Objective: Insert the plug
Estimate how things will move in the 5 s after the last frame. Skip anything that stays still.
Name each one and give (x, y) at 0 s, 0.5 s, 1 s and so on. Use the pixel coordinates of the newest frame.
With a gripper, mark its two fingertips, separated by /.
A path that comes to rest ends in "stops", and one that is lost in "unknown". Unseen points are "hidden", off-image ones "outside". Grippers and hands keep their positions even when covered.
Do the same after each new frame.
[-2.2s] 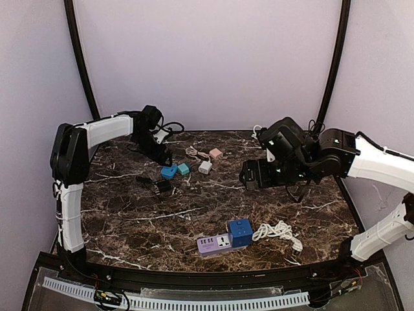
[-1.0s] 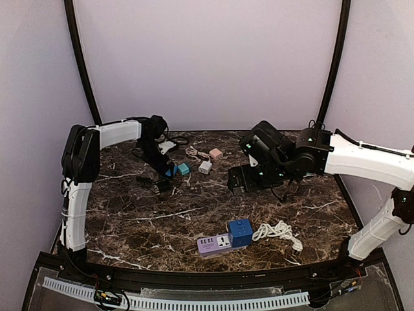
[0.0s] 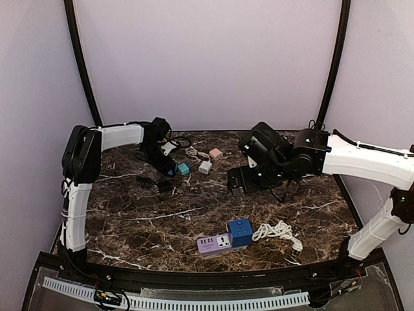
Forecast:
light blue plug adapter: (169, 170) (168, 168) (173, 164) (205, 157) (236, 149) (245, 156) (254, 162) (254, 172) (249, 187) (241, 201) (234, 210)
dark blue cube socket: (240, 233) (240, 233) (240, 233) (240, 233) (240, 233) (240, 233) (240, 233) (240, 232) (239, 231) (230, 232) (230, 233)
purple power strip: (223, 244) (223, 244) (223, 244) (223, 244) (223, 244) (223, 244) (223, 244) (222, 242) (221, 240) (214, 239) (213, 240)
robot's left gripper: (159, 167)/(171, 175) (162, 167)/(169, 173) (156, 158)/(162, 166) (195, 117)/(193, 133) (232, 135)/(227, 153) (229, 135)/(224, 153) (222, 160)/(223, 199) (199, 228)/(204, 253) (201, 235)/(202, 244) (197, 222)/(193, 248) (209, 203)/(208, 230)
robot's right gripper: (229, 186)/(258, 180) (229, 186)/(258, 180) (233, 179)/(262, 173) (237, 150)/(259, 142) (233, 145)/(246, 136) (234, 154)/(236, 152) (254, 169)/(255, 167) (256, 178)/(257, 176) (252, 191)/(253, 188) (242, 207)/(242, 203) (238, 217)/(237, 213)

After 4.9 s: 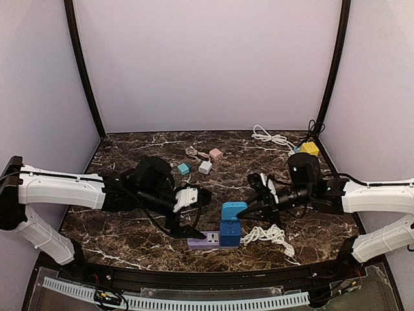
robot's left gripper: (206, 205)/(204, 234) (221, 206)/(221, 219) (224, 215)/(224, 218) (223, 218)/(223, 219) (224, 218)/(224, 220) (222, 217)/(222, 219) (224, 211)/(224, 212) (225, 207)/(225, 209) (224, 206)/(224, 208) (222, 209)/(222, 211) (221, 209)/(221, 220)
robot's right gripper: (238, 216)/(237, 212) (237, 220)/(236, 215) (236, 221)/(236, 217) (235, 222)/(234, 218) (236, 223)/(235, 219) (235, 226)/(234, 213) (235, 230)/(232, 214) (233, 223)/(232, 218) (237, 229)/(235, 212) (234, 216)/(234, 211) (235, 221)/(234, 216)

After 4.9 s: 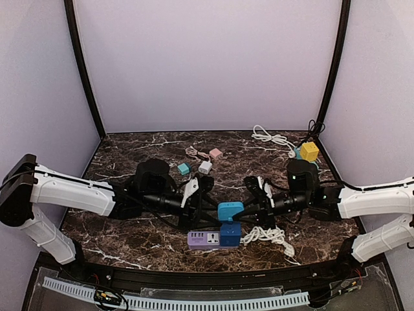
light blue plug adapter: (231, 211) (232, 212) (232, 214) (231, 216) (230, 217) (230, 218) (231, 218) (231, 218) (231, 219) stops
robot's left gripper: (220, 209)/(220, 221) (224, 213)/(224, 221) (226, 217)/(226, 220) (225, 220)/(225, 222) (224, 220)/(224, 222) (224, 220)/(224, 222) (225, 220)/(225, 222) (225, 220)/(225, 223) (225, 222)/(225, 225) stops
robot's right gripper: (234, 218)/(233, 214) (234, 219)/(234, 215) (234, 221)/(234, 217) (234, 224)/(234, 220) (233, 224)/(233, 220) (233, 224)/(233, 220) (233, 225)/(233, 220) (234, 225)/(234, 221) (233, 227)/(233, 222) (234, 231)/(234, 223) (232, 232)/(232, 222)

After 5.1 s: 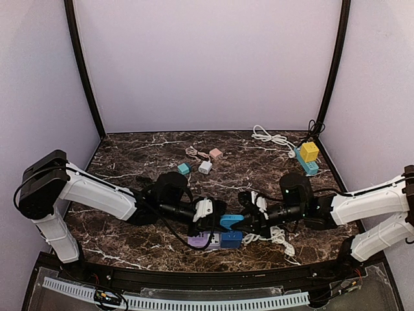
light blue plug adapter: (232, 222) (233, 223) (234, 221) (236, 211) (237, 203) (236, 201) (235, 199) (234, 202) (233, 210) (231, 217) (230, 218)
robot's left gripper: (226, 225)/(226, 227) (227, 213)/(225, 241) (226, 214)/(225, 239) (225, 207)/(223, 232) (228, 203)/(229, 223) (231, 205)/(233, 211) (232, 207)/(232, 210) (222, 211)/(223, 232) (218, 211)/(220, 232) (220, 211)/(222, 228) (221, 214)/(222, 226)
robot's right gripper: (232, 228)/(231, 223) (232, 229)/(232, 224) (233, 228)/(233, 224) (234, 219)/(234, 215) (235, 206)/(236, 202) (233, 203)/(234, 198) (233, 204)/(234, 200) (234, 210)/(234, 205) (231, 219)/(231, 214) (230, 222)/(230, 218) (230, 224)/(230, 220)

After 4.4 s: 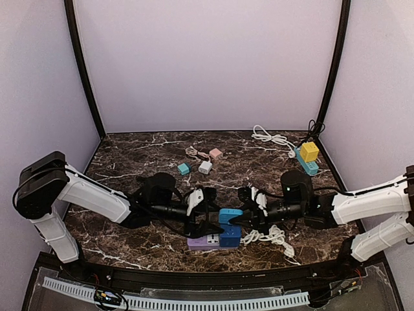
robot's left gripper: (220, 210)/(222, 228) (221, 213)/(222, 226) (223, 217)/(223, 225) (225, 222)/(225, 224) (226, 225)/(226, 228) (226, 225)/(226, 227) (227, 224)/(227, 226) (228, 223)/(228, 225) (226, 225)/(226, 227) stops
robot's right gripper: (230, 222)/(230, 217) (230, 224)/(230, 219) (230, 224)/(230, 219) (229, 225)/(229, 221) (232, 245)/(232, 219) (231, 247)/(231, 226) (231, 243)/(231, 226) stops

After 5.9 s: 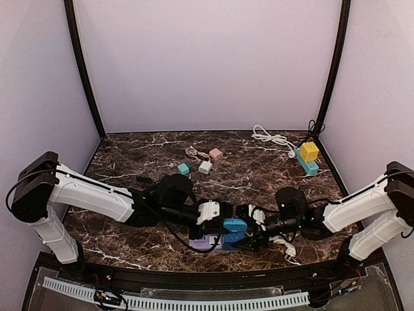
light blue plug adapter: (235, 225) (235, 226) (235, 227) (235, 226) (238, 217) (232, 195) (230, 194) (234, 208) (238, 221) (236, 226) (235, 227)
robot's left gripper: (227, 229)/(226, 231) (227, 230)/(227, 233) (227, 230)/(227, 233) (228, 225)/(226, 248) (219, 235)/(218, 262) (225, 199)/(229, 220) (228, 200)/(229, 202) (218, 205)/(221, 222) (219, 214)/(224, 241) (222, 222)/(226, 249) (228, 227)/(230, 248)
robot's right gripper: (232, 244)/(234, 224) (232, 240)/(234, 214) (234, 232)/(234, 220) (234, 231)/(233, 226) (235, 228)/(235, 223) (232, 195)/(233, 189) (219, 191)/(221, 185) (235, 195)/(235, 189) (238, 226)/(237, 220) (235, 232)/(233, 226) (235, 231)/(234, 226)

